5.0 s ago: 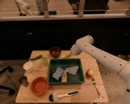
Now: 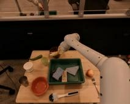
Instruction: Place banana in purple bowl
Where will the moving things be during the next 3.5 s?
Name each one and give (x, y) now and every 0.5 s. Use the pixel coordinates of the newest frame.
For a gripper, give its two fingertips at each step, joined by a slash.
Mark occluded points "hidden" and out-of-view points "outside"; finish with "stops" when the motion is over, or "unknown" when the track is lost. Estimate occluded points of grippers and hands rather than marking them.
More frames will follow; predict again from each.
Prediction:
yellow banana: (54, 54) (54, 54) (53, 53) (53, 52) (52, 50) (53, 49) (54, 51) (56, 52)
robot's right gripper: (59, 52)/(59, 51) (59, 52)/(58, 51) (58, 51)/(58, 50) (57, 50)/(57, 49) (56, 49)/(56, 48) (58, 51)/(56, 45) (59, 53)/(57, 42) (59, 53)/(57, 42)

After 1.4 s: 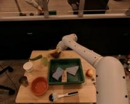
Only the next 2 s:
yellow banana: (53, 52) (52, 50) (52, 49) (54, 50) (56, 52)
robot's right gripper: (57, 50)/(57, 49) (56, 49)/(56, 48) (57, 50)/(56, 46) (59, 53)/(57, 42) (59, 53)/(57, 42)

